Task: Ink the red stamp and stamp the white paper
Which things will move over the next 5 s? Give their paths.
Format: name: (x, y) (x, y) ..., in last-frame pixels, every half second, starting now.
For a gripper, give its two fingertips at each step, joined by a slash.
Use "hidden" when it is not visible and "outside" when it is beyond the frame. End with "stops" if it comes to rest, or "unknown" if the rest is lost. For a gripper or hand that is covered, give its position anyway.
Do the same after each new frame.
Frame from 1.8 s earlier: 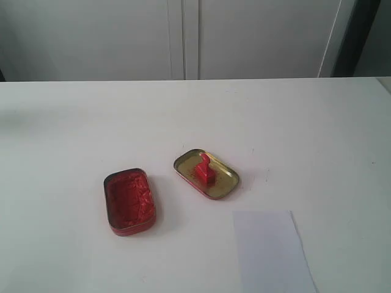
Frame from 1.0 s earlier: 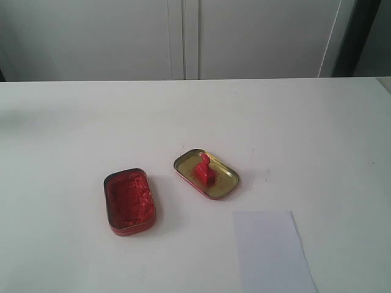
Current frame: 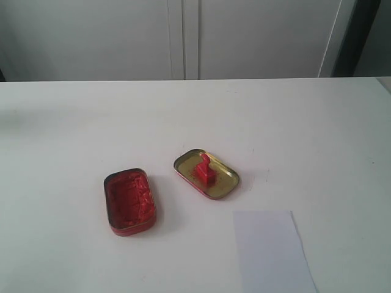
robot's right gripper: outside outside outside outside (390, 153)/(390, 153) (356, 148)/(356, 148) (317, 140)/(317, 140) (250, 127)/(250, 127) (212, 140)/(212, 140) (194, 160)/(209, 154) (195, 164)/(210, 157)

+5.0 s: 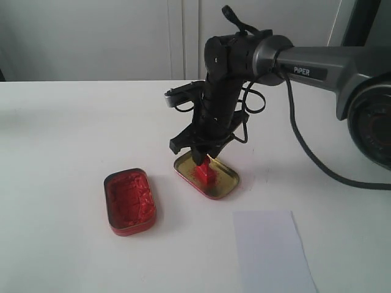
red stamp: (205, 171) (206, 171) (206, 171) (205, 160) (188, 150) (158, 164) (141, 175) (132, 185) (133, 190) stops
robot's right gripper: (195, 164)/(210, 157) (197, 170)/(212, 163) (203, 170)/(208, 168) (202, 163)/(207, 161) (187, 145)/(192, 143) (147, 167)/(154, 164) (128, 180)/(135, 178) (126, 181)/(133, 179) (132, 184)/(139, 182) (135, 192)/(141, 189) (137, 199)/(143, 196)

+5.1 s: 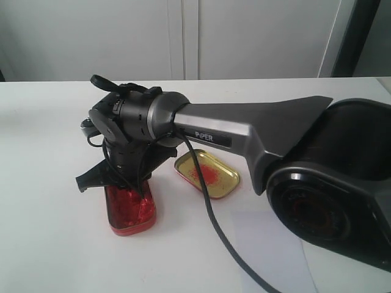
red stamp: (133, 193) (133, 193) (137, 197) (133, 186) (133, 187) (132, 186) (131, 184) (131, 183) (131, 184) (134, 183) (141, 190)
robot's right gripper: (137, 200)/(144, 197) (136, 198)/(143, 195) (137, 191)/(143, 188) (131, 179)/(138, 177) (131, 181)/(138, 178) (130, 181)/(137, 178) (131, 181)/(137, 179) (129, 175)/(136, 173) (131, 177)/(138, 175) (135, 175)/(142, 173) (139, 182)/(146, 179)

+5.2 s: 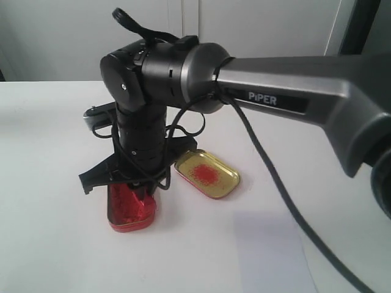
red stamp: (144, 197) (185, 207) (226, 217) (266, 227) (268, 220) (268, 221) (268, 225) (270, 228) (273, 232) (270, 225) (263, 211)
robot's right gripper: (141, 194)/(148, 191) (190, 199)/(197, 196) (245, 219)/(252, 218) (262, 226)/(269, 225) (265, 218)/(273, 218) (264, 215)/(272, 215) (265, 232)/(272, 232) (266, 234)/(273, 234) (264, 229)/(272, 228) (269, 222)/(277, 222) (260, 209)/(268, 209)

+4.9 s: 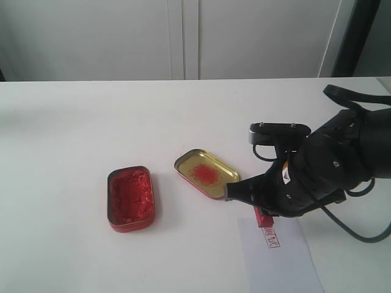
red stamp: (265, 214) (256, 197) (259, 169) (272, 149) (267, 146) (253, 149) (241, 153) (243, 158) (246, 159) (248, 160) (249, 160)
robot's right gripper: (261, 210)/(269, 210) (248, 196)/(256, 197) (255, 167)/(262, 169) (272, 143)/(278, 146) (264, 141)/(269, 144) (244, 144)/(248, 148) (236, 148)/(240, 152) (233, 146)/(244, 159) (234, 142)/(250, 161) (255, 125)/(275, 146) (257, 125)/(266, 134)

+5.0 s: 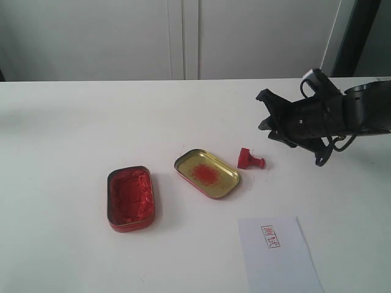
robot's right gripper: (257, 125)/(266, 134) (260, 125)/(260, 126) (283, 169)/(283, 169) (319, 186)/(319, 186) (335, 199)/(335, 199) (354, 198)/(354, 198) (384, 176)/(384, 176) outside outside outside outside

